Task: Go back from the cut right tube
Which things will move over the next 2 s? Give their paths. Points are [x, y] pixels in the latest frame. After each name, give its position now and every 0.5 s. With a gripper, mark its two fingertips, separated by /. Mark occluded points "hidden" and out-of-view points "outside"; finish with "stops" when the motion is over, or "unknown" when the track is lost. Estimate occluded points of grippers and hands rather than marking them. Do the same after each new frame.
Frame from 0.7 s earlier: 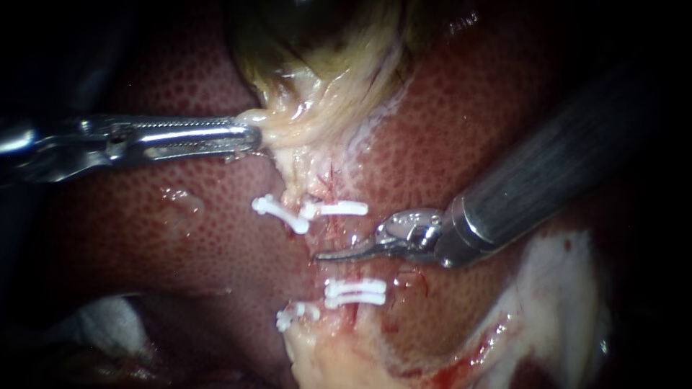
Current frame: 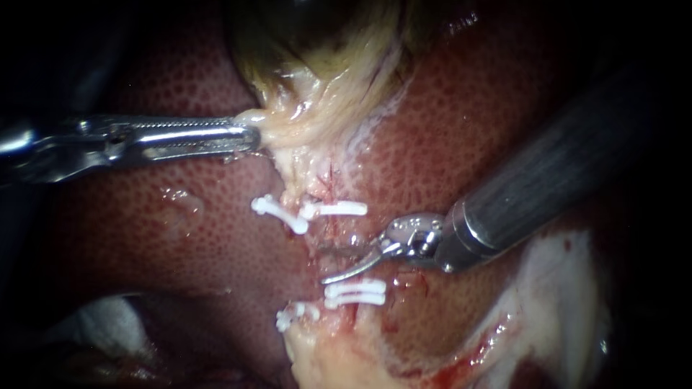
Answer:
left gripper: [259, 133]/[259, 144] [257, 133]/[257, 144] [258, 133]/[258, 144] [262, 134]/[262, 145] [305, 151]/[305, 162]
right gripper: [320, 249]/[322, 282] [345, 269]/[350, 307] [404, 226]/[411, 276] [439, 197]/[448, 254] [437, 194]/[445, 252]

